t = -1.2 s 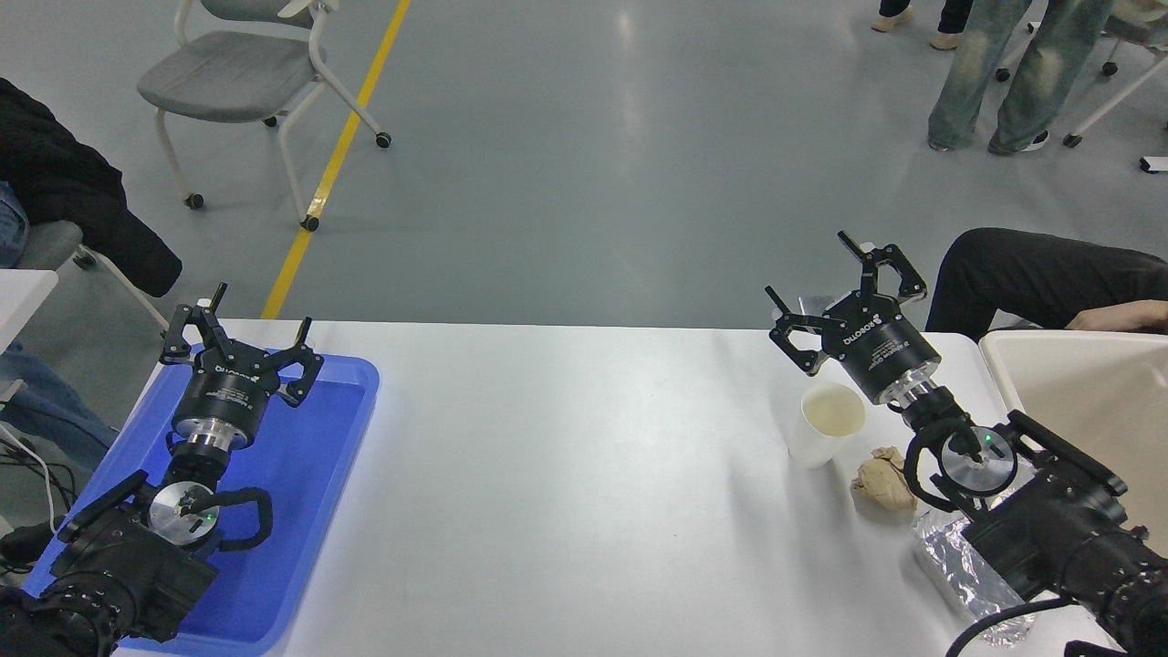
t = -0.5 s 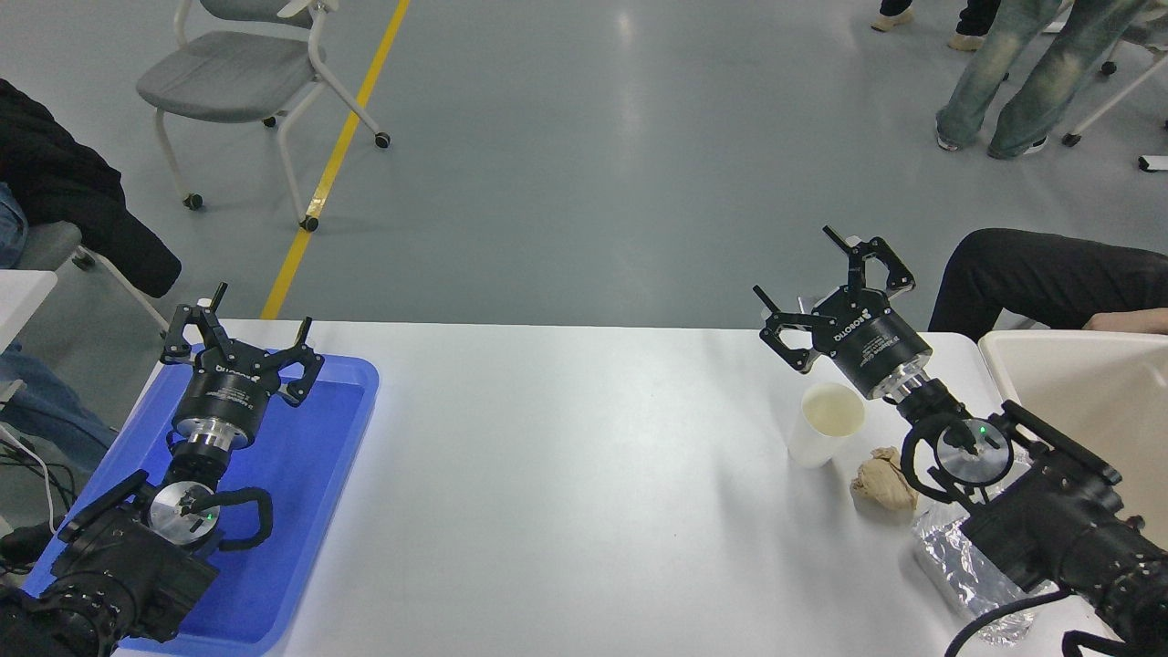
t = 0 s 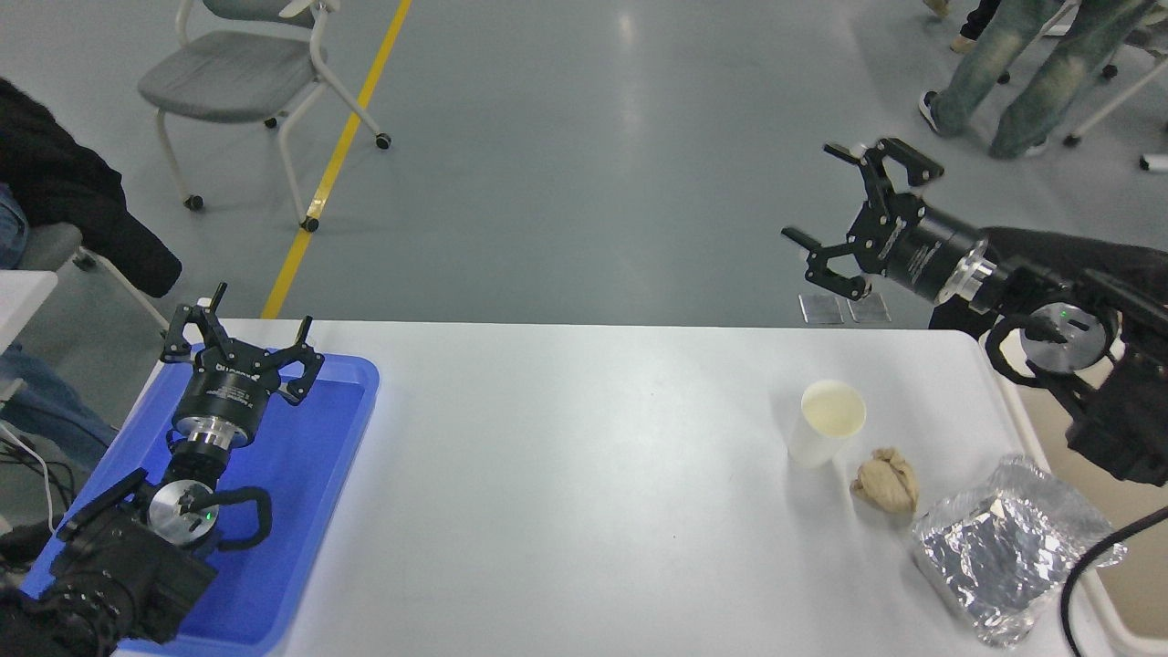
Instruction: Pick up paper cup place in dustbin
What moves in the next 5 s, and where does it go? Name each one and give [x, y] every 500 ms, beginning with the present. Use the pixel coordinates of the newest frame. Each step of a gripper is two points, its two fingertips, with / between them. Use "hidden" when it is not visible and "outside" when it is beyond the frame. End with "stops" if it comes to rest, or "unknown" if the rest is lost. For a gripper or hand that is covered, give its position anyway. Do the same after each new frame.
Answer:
white paper cup: [825, 423] [825, 423] [825, 423] [825, 423] [825, 423] [825, 423] [825, 423] [824, 423] [828, 408] [863, 335] [941, 252]
robot's right gripper: [820, 148]/[784, 228] [801, 187]/[833, 253] [825, 334]/[901, 351] [912, 417]/[1007, 407] [895, 376]/[988, 364] [852, 355]/[931, 352] [838, 398]/[910, 397] [850, 418]/[860, 418] [847, 418]/[847, 418] [893, 342]/[893, 342] [958, 227]/[958, 227]

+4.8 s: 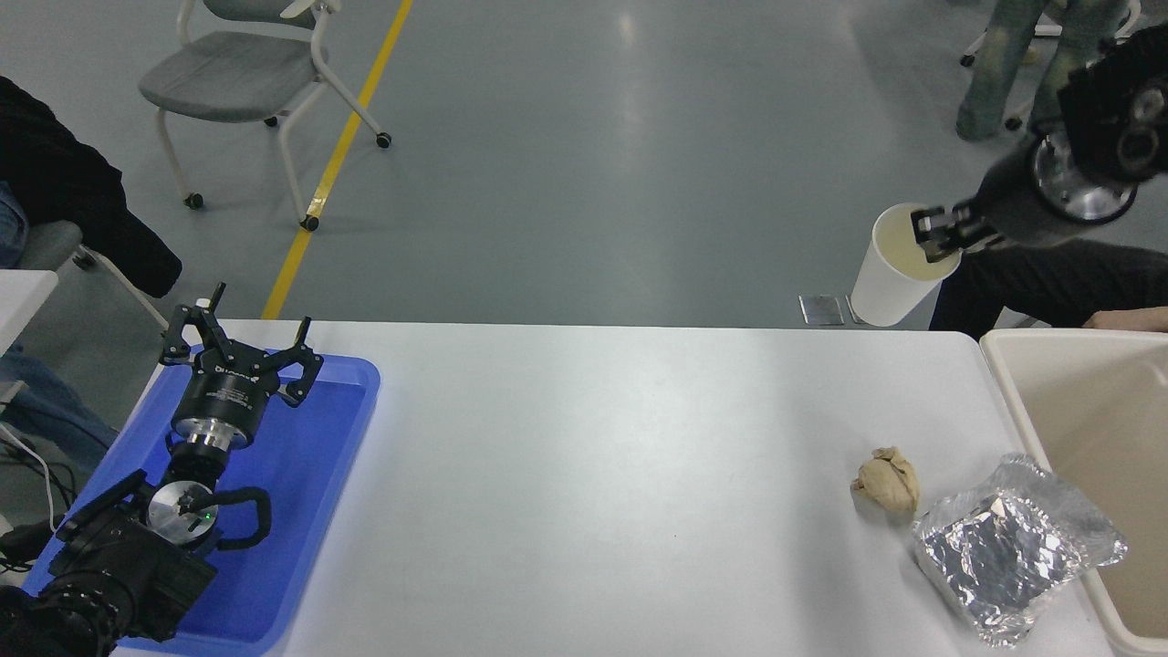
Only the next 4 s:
white paper cup: [902, 265] [995, 234] hidden hidden hidden hidden hidden hidden hidden
robot's right gripper: [932, 263]/[932, 263] [1038, 223]/[1038, 223] outside outside outside [1134, 460]/outside [1109, 390]/outside [965, 298]/[1048, 309] [837, 320]/[922, 307]

